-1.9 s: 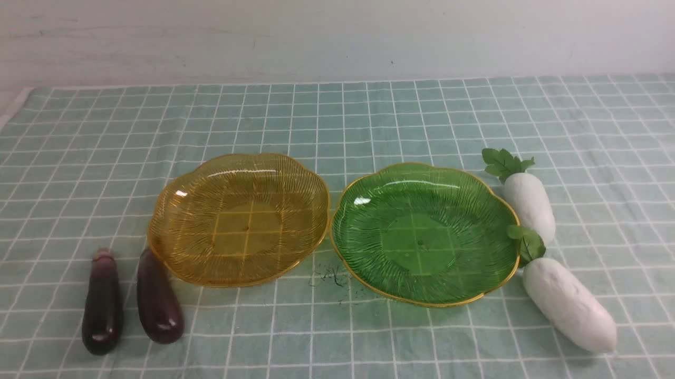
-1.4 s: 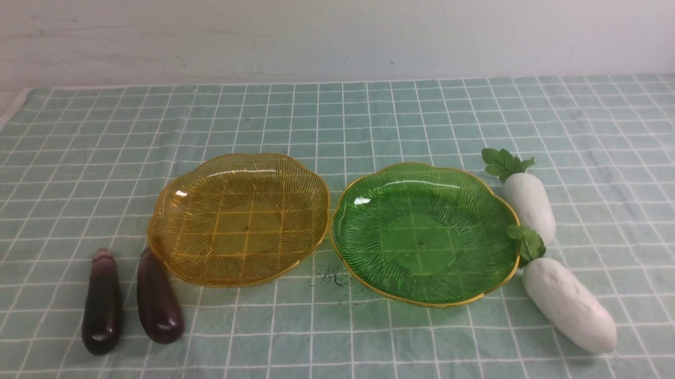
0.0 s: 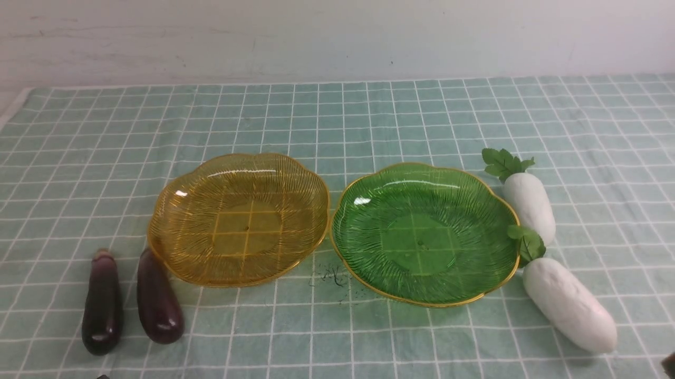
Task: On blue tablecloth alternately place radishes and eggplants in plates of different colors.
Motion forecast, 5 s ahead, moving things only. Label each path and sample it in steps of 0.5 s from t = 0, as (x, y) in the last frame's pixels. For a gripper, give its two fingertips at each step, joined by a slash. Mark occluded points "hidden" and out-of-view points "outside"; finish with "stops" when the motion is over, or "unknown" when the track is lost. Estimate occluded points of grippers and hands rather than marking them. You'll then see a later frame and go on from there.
white radish with green leaves: (567, 301) (567, 301) (567, 301) (567, 301) (567, 301) (588, 305) (525, 231) (486, 219) (458, 227) stops
white radish with green leaves: (527, 204) (527, 204) (527, 204) (527, 204) (527, 204) (527, 204) (527, 204) (527, 204) (527, 204) (527, 204) (544, 183)
robot's left gripper: outside (112, 365)/(112, 365) outside outside outside outside outside stops
robot's right gripper: outside outside (625, 323)/(625, 323) (572, 289)/(600, 282) (553, 310)/(597, 298) (561, 325)/(597, 316) (513, 235)/(550, 239) (446, 234)/(481, 227) (483, 178)/(531, 174) (519, 198)/(561, 202) (518, 211)/(557, 215)

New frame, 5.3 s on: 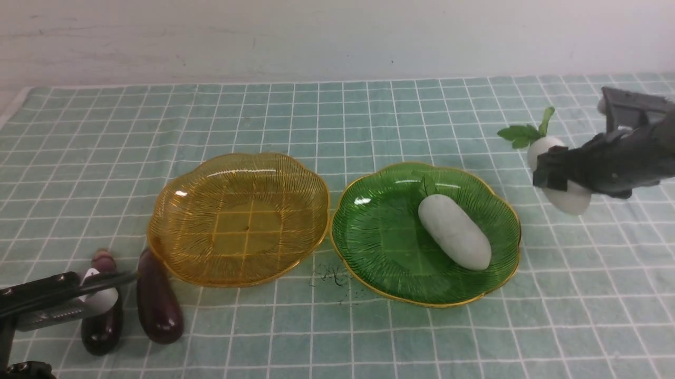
white radish with green leaves: (555, 169) (477, 169) (422, 253) (426, 245) stops
dark purple eggplant: (102, 304) (102, 304) (102, 304) (102, 304) (102, 304) (101, 305) (121, 291) (177, 256) (234, 220) (284, 217) (293, 220)
robot's left gripper: outside outside outside (64, 375)/(97, 368) (83, 324)/(128, 314) (66, 333)/(116, 326) (74, 347)/(118, 340) (23, 300)/(64, 295) (235, 236)/(264, 231) (236, 229)/(280, 224) (149, 284)/(151, 284)
robot's right gripper: (538, 184)/(574, 188) (468, 183)/(503, 182) (427, 237)/(469, 230) (472, 244)/(497, 242) (593, 239)/(593, 239) (640, 295)/(640, 295) (643, 295)/(643, 295) (643, 295)/(643, 295) (640, 287)/(640, 287) stops

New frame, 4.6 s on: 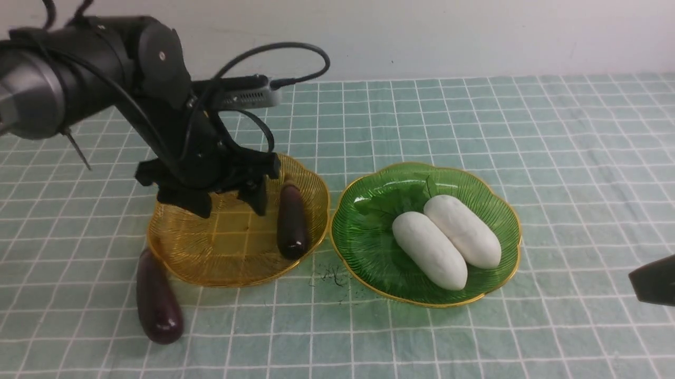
purple eggplant: (157, 298) (157, 298) (157, 298) (147, 303) (131, 271) (196, 182) (224, 217) (235, 226) (240, 227) (246, 226) (250, 227)
robot's left gripper: (213, 211)/(259, 210) (132, 327)/(132, 327) (135, 306)/(167, 299) (128, 337)/(178, 326) (60, 332)/(102, 329) (179, 227)/(213, 223) (207, 238)/(246, 235) (206, 241)/(246, 238) (206, 246)/(242, 243) (218, 256)/(218, 256) (193, 192)/(193, 192)
robot's right gripper: (639, 284)/(639, 284) (640, 283)/(640, 283) (640, 283)/(640, 283) (639, 282)/(640, 282) (639, 282)/(640, 282) (640, 275)/(640, 275) outside outside outside outside outside

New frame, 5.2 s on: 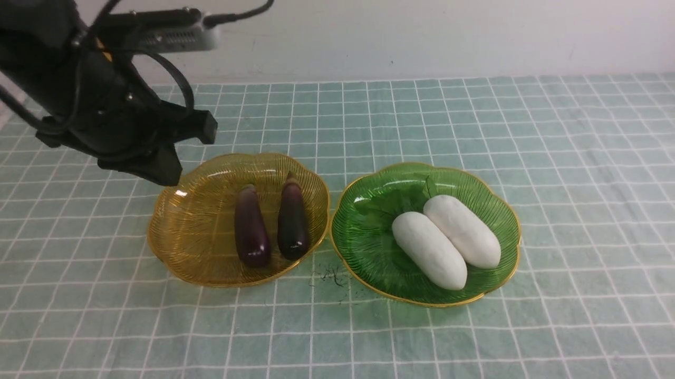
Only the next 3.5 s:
robot's left gripper: (169, 172)/(169, 172) (83, 154)/(83, 154) (42, 264)/(42, 264) (66, 310)/(66, 310) (36, 372)/(36, 372) outside outside outside

